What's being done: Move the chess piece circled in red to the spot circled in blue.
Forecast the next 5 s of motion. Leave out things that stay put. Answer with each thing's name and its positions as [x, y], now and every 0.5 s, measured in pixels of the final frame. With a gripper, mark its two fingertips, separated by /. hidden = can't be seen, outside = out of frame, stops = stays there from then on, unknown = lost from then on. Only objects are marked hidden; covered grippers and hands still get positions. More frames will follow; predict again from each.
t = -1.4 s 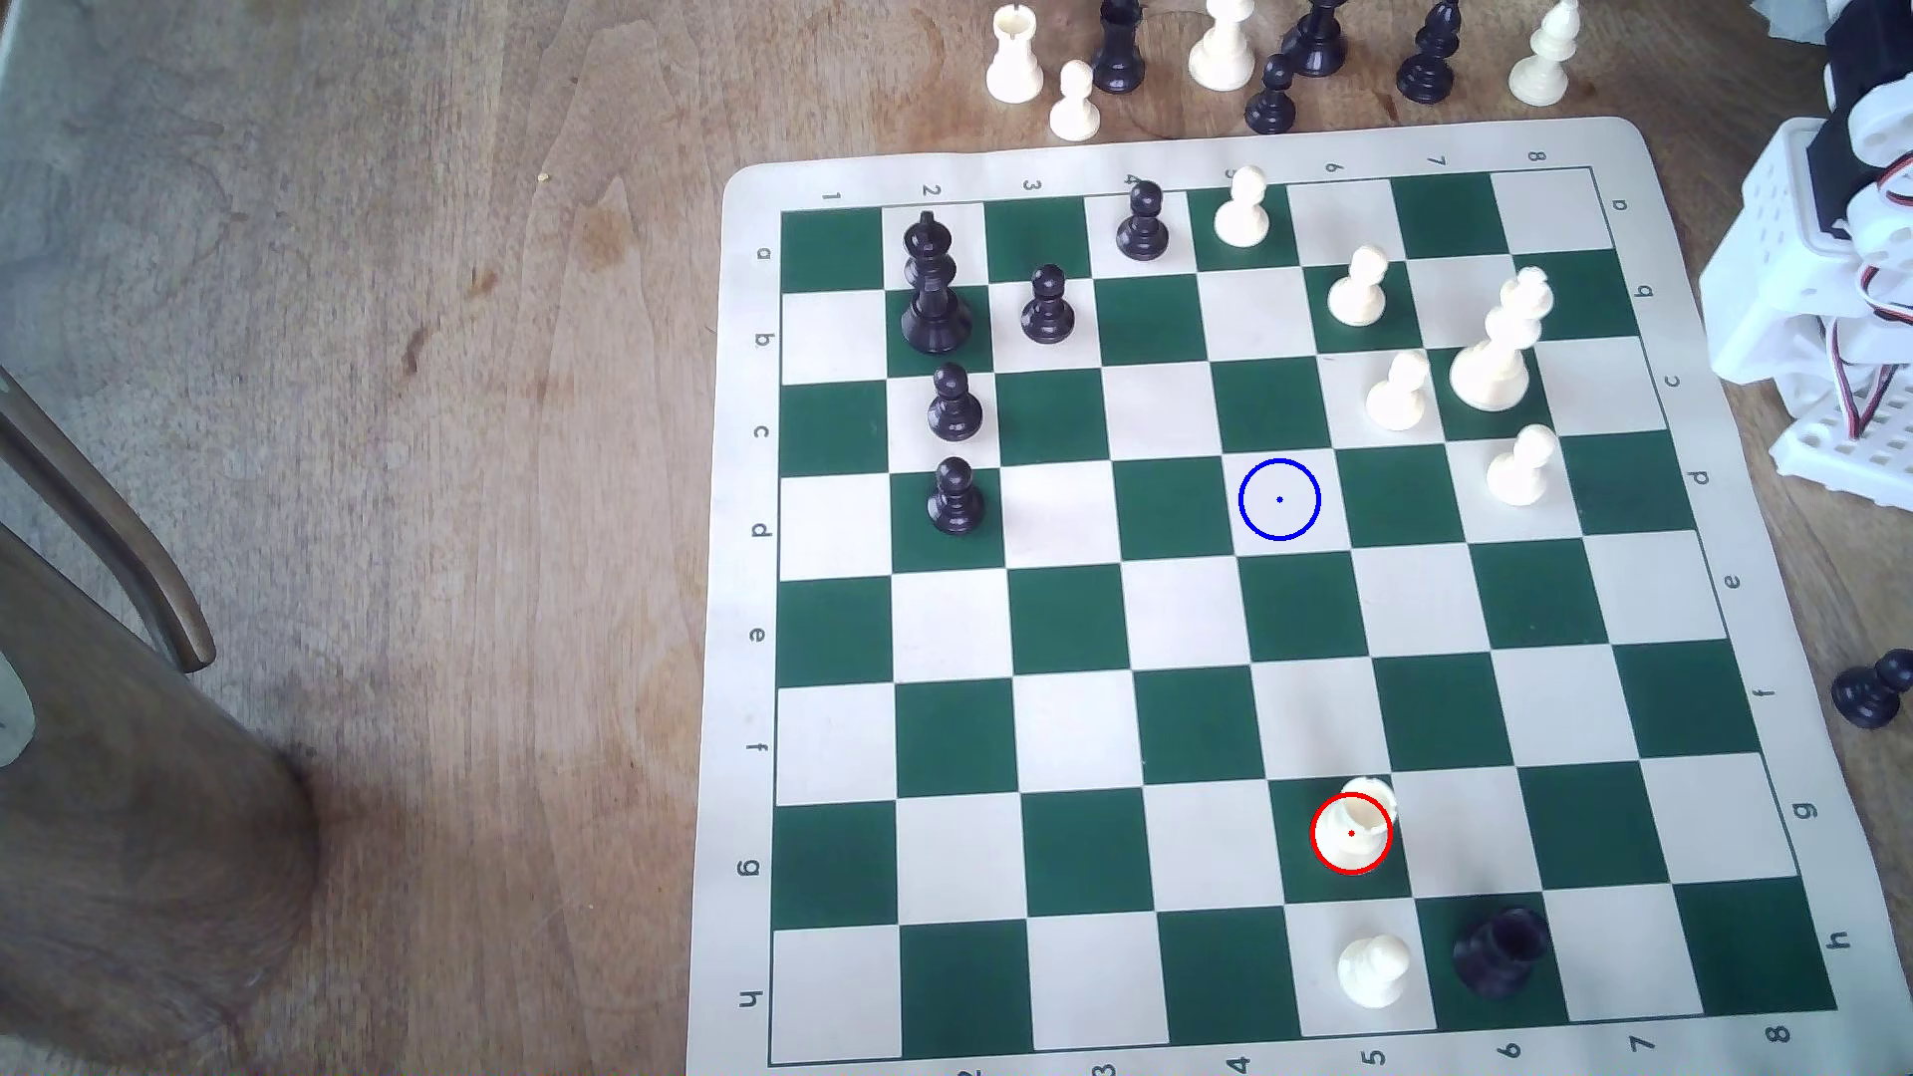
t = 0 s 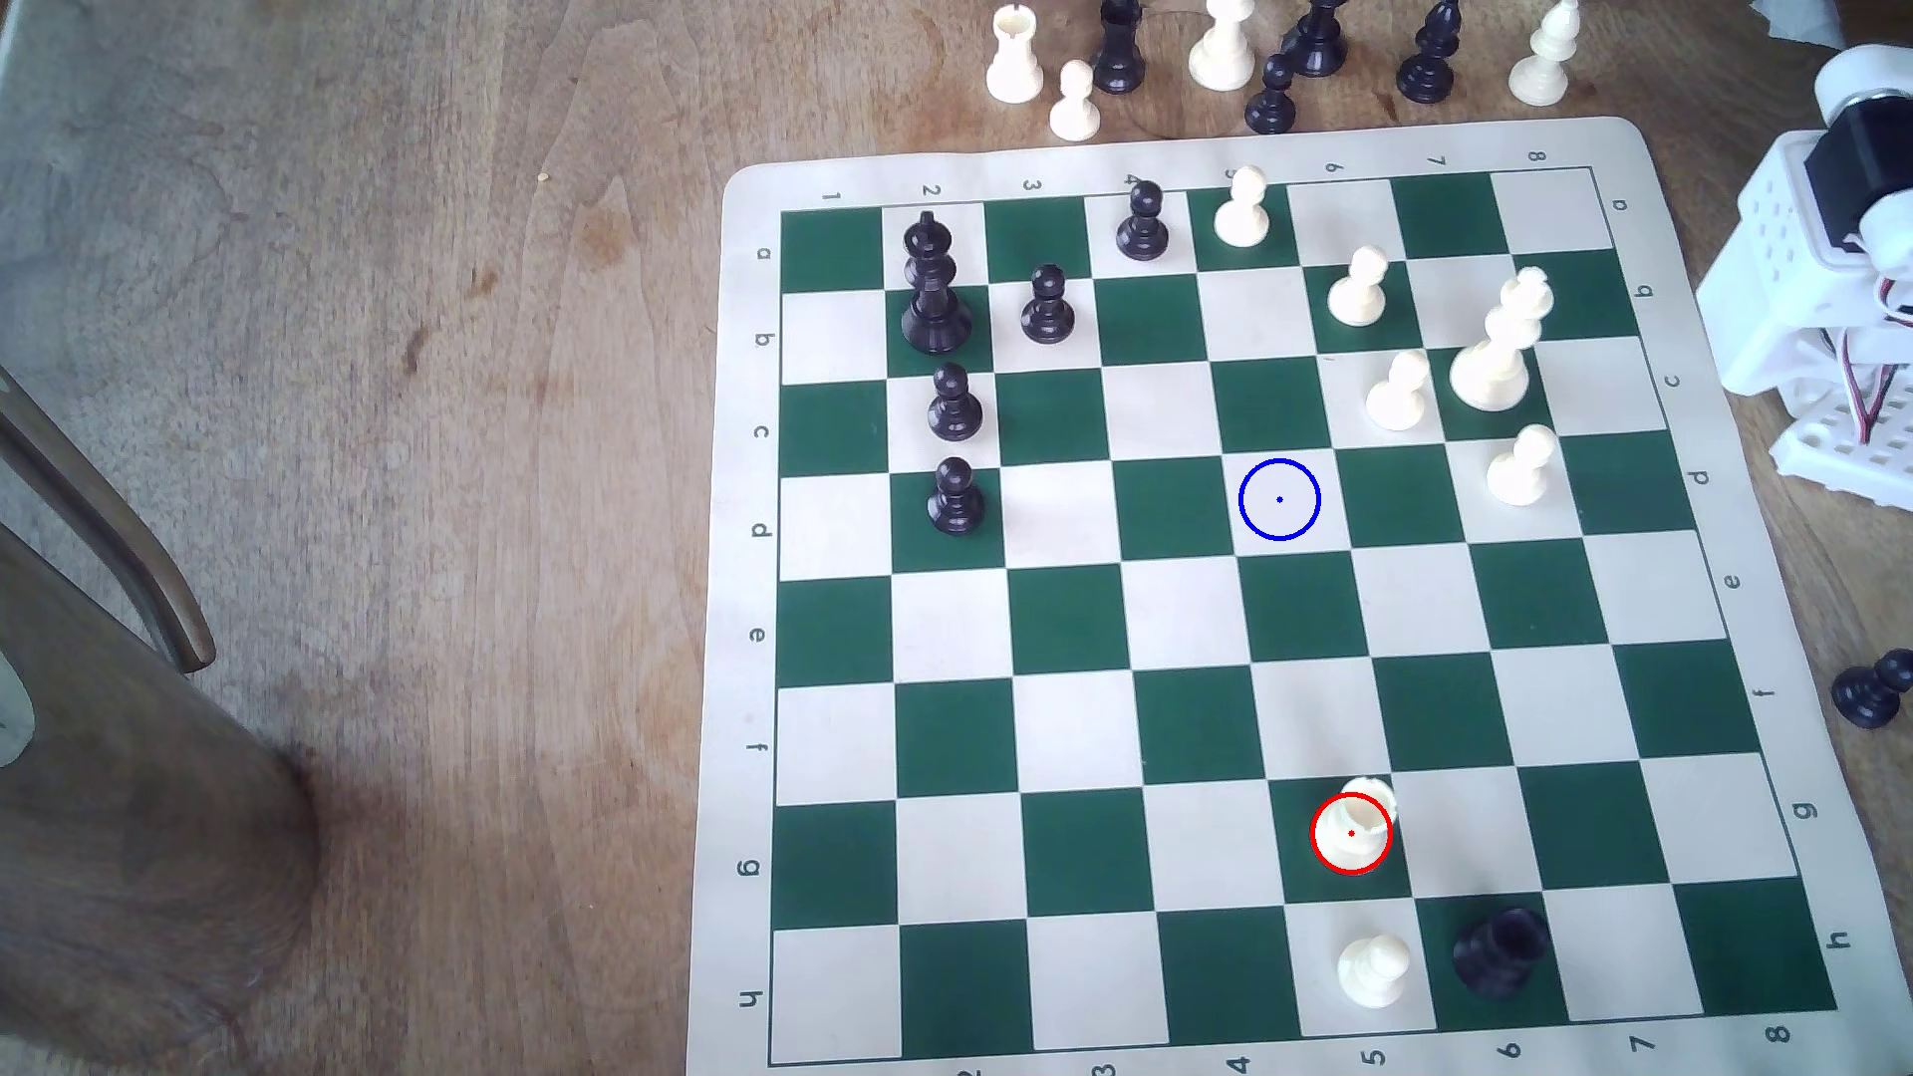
white rook: [1354, 825] [1354, 825] [1354, 825] [1354, 825] [1354, 825] [1354, 825] [1354, 825] [1354, 825] [1354, 825] [1356, 823] [1317, 719]
gripper: outside outside outside [1545, 457]/[1536, 444] [1419, 806]/[1412, 782] [1406, 822]/[1372, 722] [1358, 798]/[1336, 720] [1370, 821]/[1349, 749] [1367, 835]/[1349, 771] [1379, 845]/[1368, 807] [1390, 835]/[1383, 812]

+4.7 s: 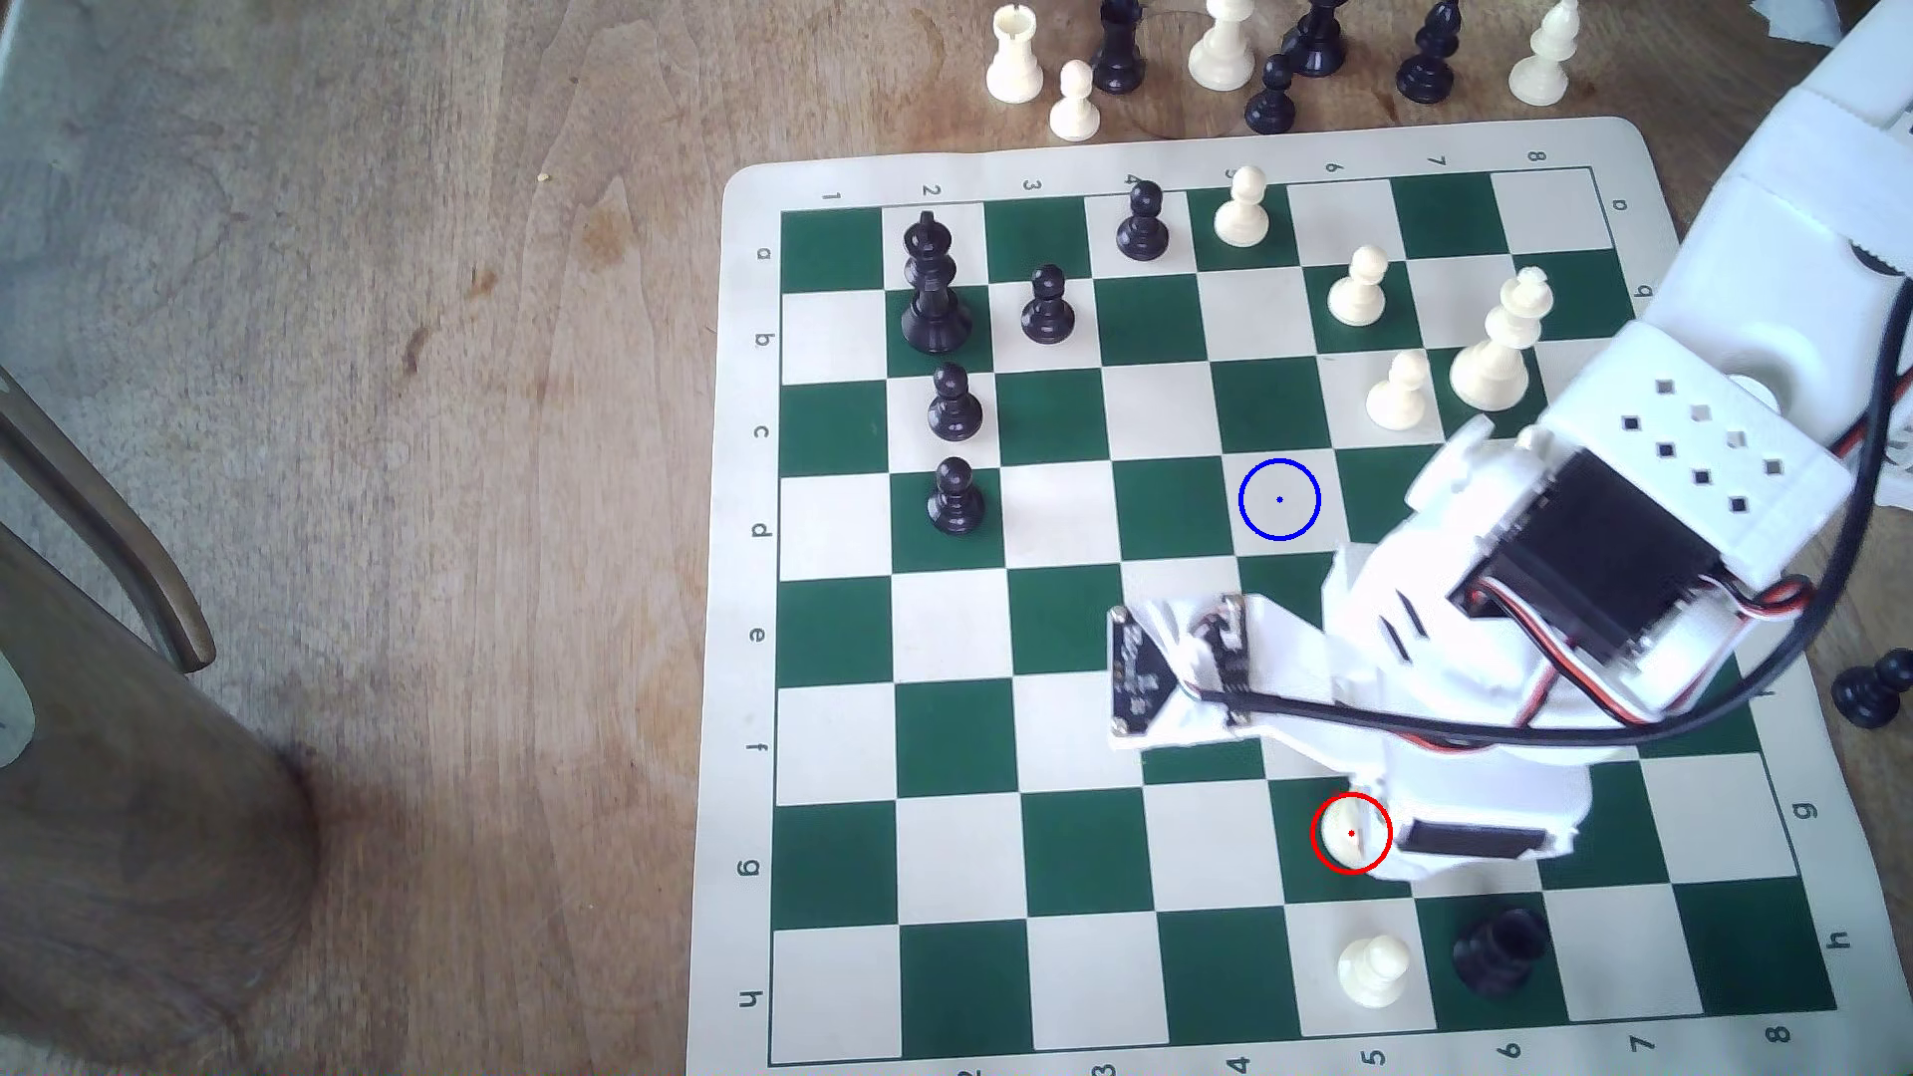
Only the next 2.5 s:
white rook: [1357, 822] [1290, 650] [1280, 576] [1285, 526] [1288, 496] [1288, 496]
gripper: [1386, 850]/[1378, 825] [1337, 748]/[1332, 724] [1309, 504]/[1308, 484] [1304, 497]/[1304, 478] [1291, 513]/[1291, 495] [1303, 509]/[1300, 428]

